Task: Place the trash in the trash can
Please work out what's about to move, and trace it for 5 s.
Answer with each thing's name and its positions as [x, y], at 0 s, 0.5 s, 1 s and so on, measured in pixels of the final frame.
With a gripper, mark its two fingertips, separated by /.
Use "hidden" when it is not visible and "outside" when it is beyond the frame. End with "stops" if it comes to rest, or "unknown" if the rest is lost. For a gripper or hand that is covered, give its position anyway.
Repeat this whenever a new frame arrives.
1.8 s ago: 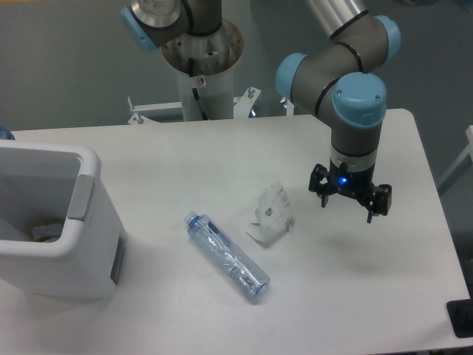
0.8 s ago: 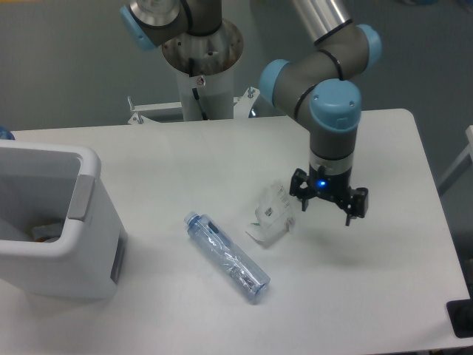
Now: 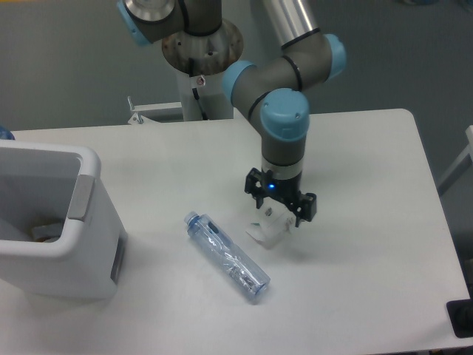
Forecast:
crumpled white wrapper: [272, 215] [272, 215] [274, 217] [275, 220] [257, 223] [213, 222] [169, 221] [60, 184] hidden hidden hidden
gripper: [299, 225]/[262, 208] [278, 218]/[245, 200] [265, 216]/[249, 208] [272, 214]/[272, 214] [273, 225]/[273, 225] [263, 234]/[263, 234] [178, 199]/[178, 199] [60, 157]/[60, 157] [20, 161]/[10, 154] [49, 175]/outside [230, 230]/[170, 214]

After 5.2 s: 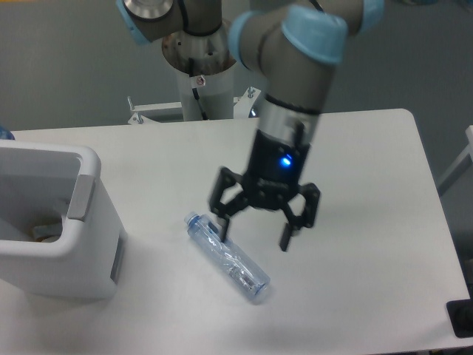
clear plastic bottle: [228, 257] [228, 257] [228, 257] [228, 257] [228, 256] [227, 255] [241, 243] [242, 240] [242, 241] [226, 252] [195, 263]
gripper: [282, 245]/[226, 237] [310, 266]/[263, 266] [310, 274]/[267, 280] [294, 274]/[253, 283] [279, 281]/[240, 292] [276, 277]/[239, 288] [265, 280]/[243, 287] [264, 280]/[244, 286] [266, 287]/[244, 293] [250, 297]/[222, 301] [222, 304]/[187, 301]

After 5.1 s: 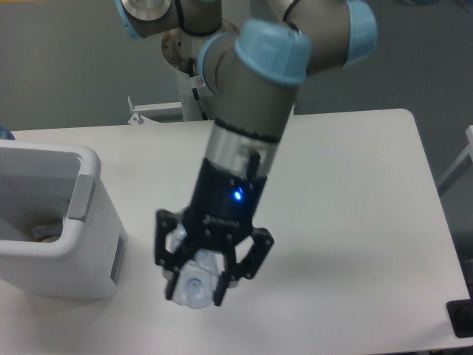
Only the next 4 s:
clear plastic bottle: [191, 265] [103, 220] [27, 203] [24, 219] [45, 204] stops
gripper: [216, 302]/[180, 298] [105, 250]/[62, 232] outside outside outside [208, 250]/[142, 227] [330, 235]/[275, 222] [366, 215]/[316, 210] [363, 217]/[318, 206]

